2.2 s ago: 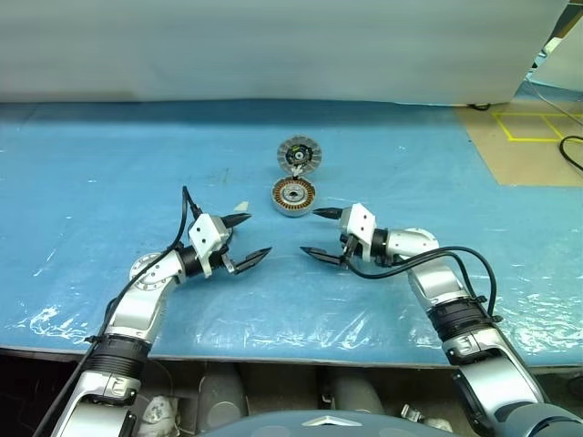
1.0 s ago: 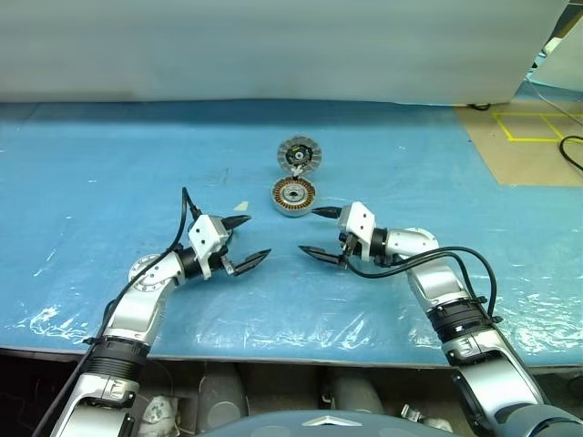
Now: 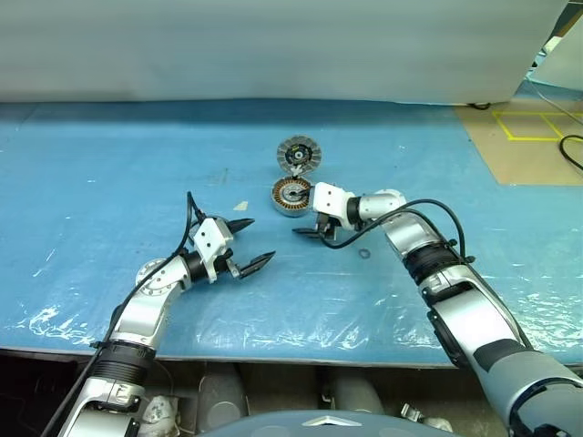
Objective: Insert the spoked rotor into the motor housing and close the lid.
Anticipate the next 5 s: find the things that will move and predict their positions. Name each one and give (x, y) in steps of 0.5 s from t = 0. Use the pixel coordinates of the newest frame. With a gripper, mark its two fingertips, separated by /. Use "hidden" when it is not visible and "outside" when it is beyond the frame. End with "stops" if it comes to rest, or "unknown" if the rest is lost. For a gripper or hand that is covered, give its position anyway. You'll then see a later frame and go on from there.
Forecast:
motor housing with copper coils: (293, 196) (293, 195) (292, 194) (292, 193) (294, 190) (296, 217) (298, 241) (300, 248) stops
round motor lid: (299, 155) (299, 156) (299, 159) (299, 155) (304, 153) (305, 178) (305, 199) (307, 204) (309, 208) stops
left gripper: (255, 220)/(276, 251) (255, 220)/(276, 250) (255, 219)/(276, 250) (256, 220)/(278, 250) (258, 220)/(279, 252) (255, 227)/(275, 260) (254, 232)/(274, 267) (270, 230)/(286, 269) (292, 228)/(301, 269) stops
right gripper: (294, 193)/(291, 230) (291, 194)/(290, 220) (290, 191)/(289, 215) (289, 192)/(287, 214) (291, 198)/(290, 209) (297, 228)/(293, 238) (298, 247)/(296, 262) (320, 235)/(319, 253) (365, 233)/(357, 248) (378, 252)/(370, 265) (376, 251)/(367, 264)

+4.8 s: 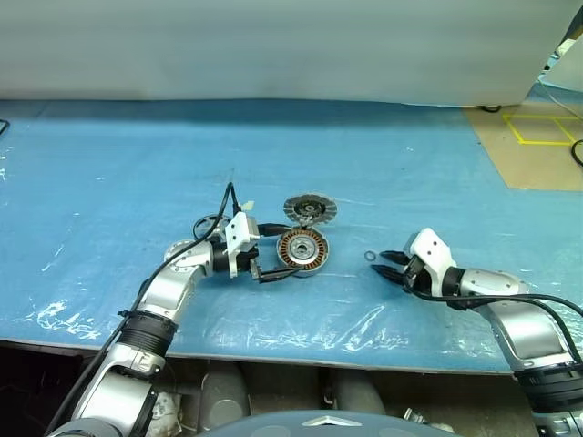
small metal ring: (370, 256) (370, 256) (371, 257) (370, 256) (330, 250) (308, 246) (302, 248) stops
left gripper: (294, 229)/(302, 269) (289, 231)/(298, 270) (287, 230)/(298, 270) (286, 230)/(296, 269) (275, 232)/(286, 270) (273, 238)/(285, 275) stops
right gripper: (379, 253)/(370, 266) (371, 249)/(363, 260) (373, 249)/(365, 261) (371, 250)/(365, 261) (330, 244)/(327, 256) (308, 235)/(306, 246) (302, 238)/(299, 250) (300, 239)/(298, 251) (300, 239)/(298, 251) (295, 237)/(294, 246) (291, 238)/(291, 243)

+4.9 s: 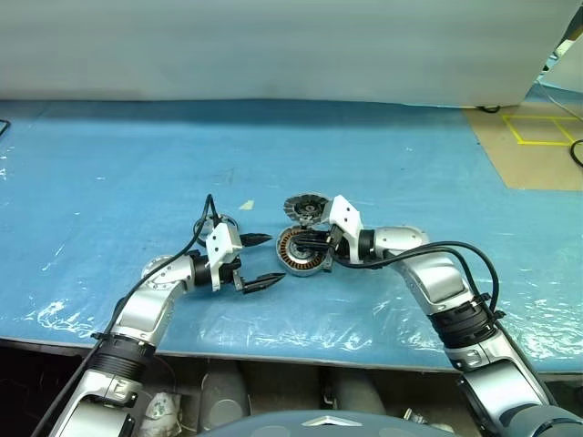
right gripper: (291, 237)/(291, 242) (292, 241)/(292, 246) (291, 240)/(291, 245) (293, 236)/(293, 240) (295, 236)/(295, 241) (298, 235)/(298, 239) (303, 230)/(303, 235) (301, 234)/(301, 240) (298, 242)/(298, 247) (294, 248)/(294, 253) (290, 253)/(290, 258)

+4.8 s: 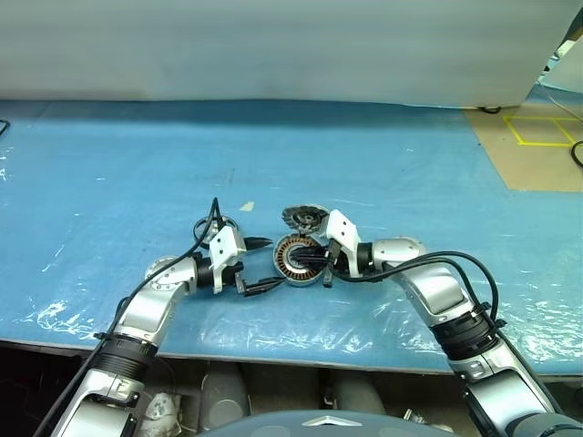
left gripper: (273, 242)/(286, 279) (268, 236)/(281, 272) (264, 229)/(277, 265) (255, 221)/(269, 256) (229, 204)/(242, 234) (222, 204)/(230, 227) (221, 210)/(223, 226) (223, 215)/(223, 229) (224, 218)/(222, 235) (223, 220)/(222, 239) (222, 223)/(221, 243)
right gripper: (290, 253)/(290, 258) (291, 254)/(291, 258) (293, 255)/(293, 259) (294, 256)/(294, 260) (293, 256)/(293, 260) (293, 254)/(293, 258) (292, 248)/(292, 252) (292, 237)/(292, 240) stops

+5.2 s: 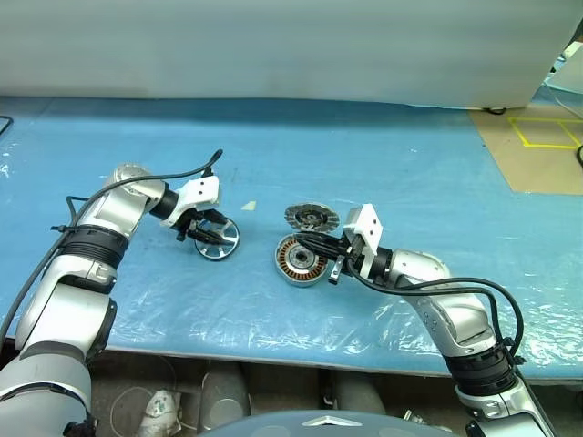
spoked rotor: (217, 239) (220, 233) (218, 233) (218, 233) (218, 233) (218, 233) (218, 234) (218, 241) (221, 238) (267, 231) (285, 242)
left gripper: (228, 221)/(227, 243) (228, 218)/(223, 238) (224, 214)/(220, 234) (223, 210)/(218, 237) (223, 207)/(217, 241) (220, 211)/(220, 241) (218, 217)/(216, 244) (219, 227)/(218, 247) (221, 226)/(223, 244) (265, 218)/(266, 237) (283, 229)/(284, 248)
right gripper: (293, 234)/(293, 238) (293, 235)/(293, 239) (293, 235)/(293, 239) (292, 236)/(292, 239) (291, 237)/(291, 241) (291, 238)/(291, 241) (291, 238)/(291, 242) (291, 239)/(291, 242) (296, 241)/(296, 245) (326, 254)/(326, 258) (333, 260)/(333, 263)

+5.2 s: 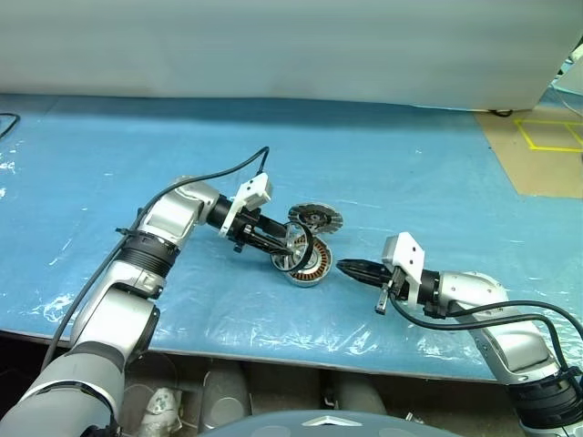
spoked rotor: (292, 247) (300, 245) (308, 242) (312, 243) (310, 247) (309, 249) (307, 249) (311, 253) stops
left gripper: (290, 233)/(291, 252) (297, 232)/(299, 252) (305, 229)/(307, 248) (309, 231)/(311, 249) (307, 234)/(309, 252) (305, 236)/(307, 254) (304, 234)/(304, 252) (306, 220)/(307, 247) (308, 235)/(310, 240) (318, 244)/(318, 249) (318, 245)/(318, 249)
right gripper: (336, 262)/(336, 266) (337, 264)/(337, 267) (342, 263)/(342, 266) (348, 261)/(348, 265) (353, 261)/(353, 265) (358, 261)/(358, 264) (358, 259)/(358, 262) (357, 256)/(357, 260) (356, 255)/(356, 259) stops

